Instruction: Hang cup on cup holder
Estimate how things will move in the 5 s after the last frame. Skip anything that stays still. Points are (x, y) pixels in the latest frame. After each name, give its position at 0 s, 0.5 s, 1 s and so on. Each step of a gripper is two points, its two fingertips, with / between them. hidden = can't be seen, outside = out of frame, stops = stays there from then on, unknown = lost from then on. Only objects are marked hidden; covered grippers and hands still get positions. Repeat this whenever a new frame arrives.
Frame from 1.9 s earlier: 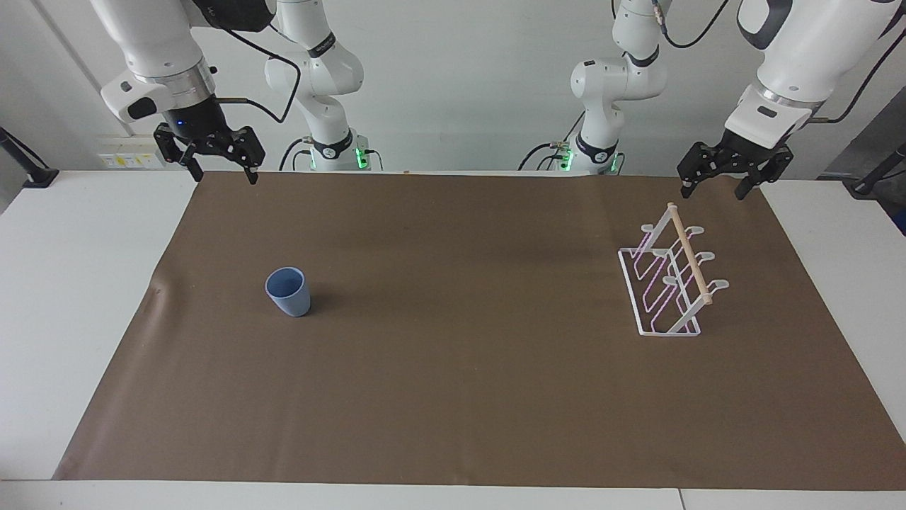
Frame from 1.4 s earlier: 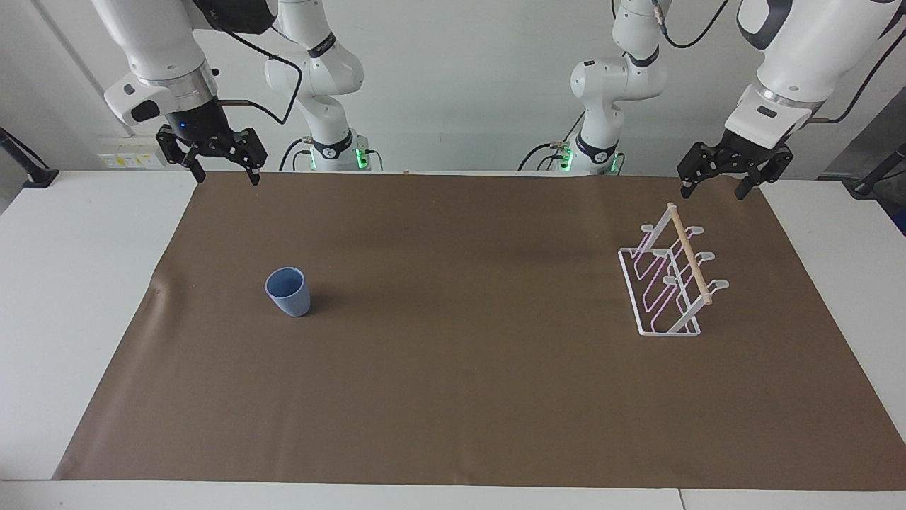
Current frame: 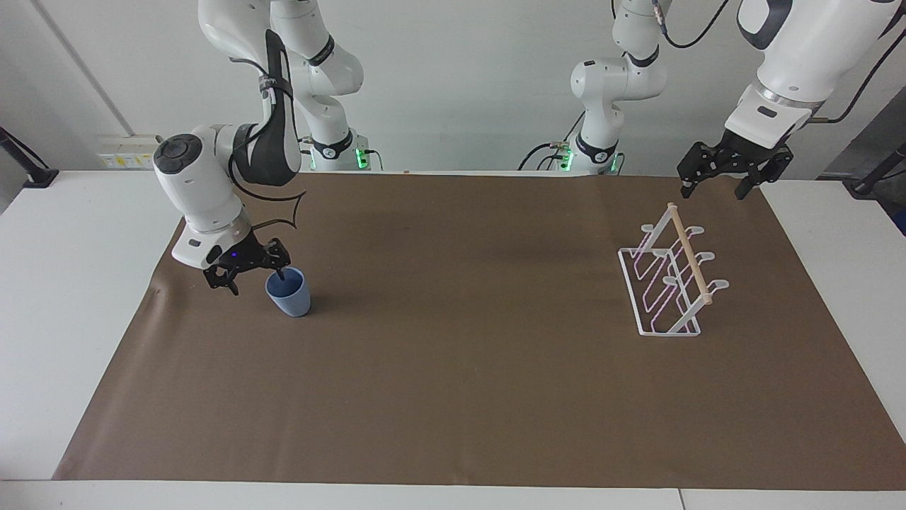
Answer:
blue cup: (289, 292) (289, 292) (289, 292) (290, 292) (291, 290) (309, 278) (355, 250) (405, 215) (436, 198) (461, 193) (484, 188)
robot's left gripper: (687, 193)/(738, 193) (687, 193)/(738, 193) (689, 193)/(740, 193) (692, 194)/(742, 194) (684, 193)/(734, 194) (680, 193)/(730, 194) (661, 188)/(711, 201) (624, 187)/(667, 214) (597, 174)/(627, 210) (566, 168)/(587, 205) (539, 164)/(557, 199)
robot's right gripper: (238, 291)/(280, 278) (241, 292)/(282, 280) (254, 293)/(282, 284) (261, 293)/(283, 286) (272, 290)/(274, 290) (282, 279)/(284, 278) (334, 256)/(335, 255) (383, 226)/(384, 224) (414, 200)/(414, 199) (443, 203)/(443, 202) (463, 196)/(464, 195)

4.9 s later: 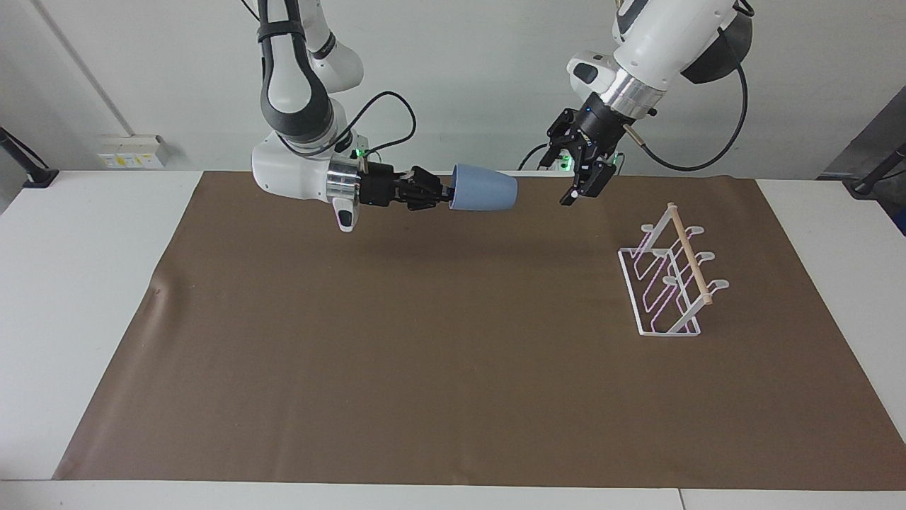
blue cup: (484, 188) (484, 188) (484, 188) (483, 188) (481, 188) (478, 189) (474, 190) (473, 191) (517, 212) (587, 234) (636, 237)
robot's left gripper: (546, 165)/(565, 201) (522, 161)/(541, 195) (499, 163)/(518, 197) (484, 168)/(503, 200) (479, 173)/(499, 205) (478, 178)/(495, 206) (474, 180)/(490, 205) (474, 180)/(490, 206) (517, 198)/(537, 224) (588, 218)/(613, 240) (636, 220)/(660, 240)
robot's right gripper: (461, 197)/(462, 196) (463, 196)/(463, 195) (463, 196)/(463, 195) (461, 197)/(461, 196) (461, 197)/(461, 196) (459, 197)/(459, 196) (457, 198)/(459, 191) (439, 211)/(443, 191) (404, 243)/(421, 227) (342, 264)/(376, 253) (259, 237)/(304, 233)

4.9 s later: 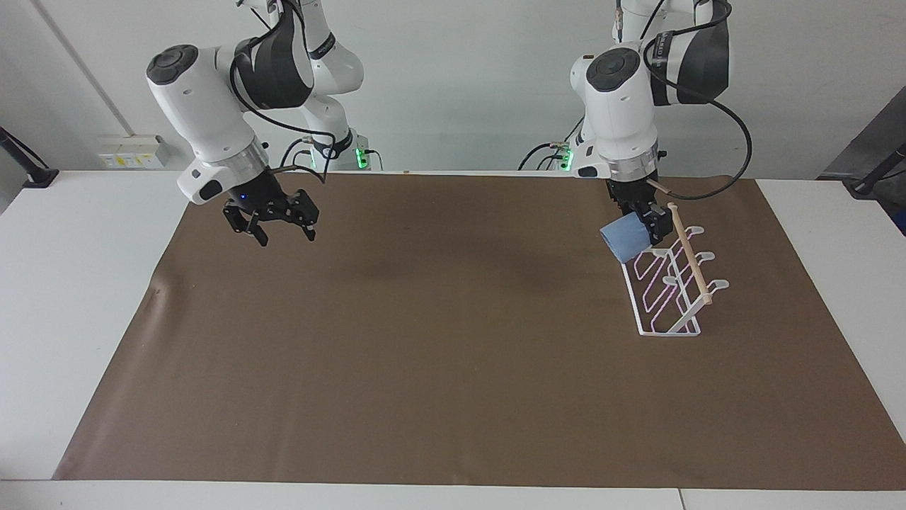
blue cup: (631, 235) (663, 245) (683, 252) (682, 266) (667, 285) (657, 293) stops
robot's left gripper: (631, 219)/(655, 240) (667, 227)/(685, 250) (695, 232)/(709, 257) (690, 252)/(701, 277) (682, 254)/(695, 285) (672, 250)/(691, 280) (650, 241)/(687, 264) (649, 235)/(699, 248) (645, 221)/(695, 226) (667, 217)/(717, 220) (685, 208)/(736, 210)
robot's right gripper: (269, 243)/(312, 238) (218, 196)/(270, 194) (210, 188)/(262, 189) (219, 189)/(269, 189) (220, 187)/(270, 187) (219, 186)/(270, 186) (218, 188)/(269, 188) (217, 187)/(268, 188) (217, 187)/(268, 188) (217, 187)/(268, 188) (207, 162)/(259, 163)

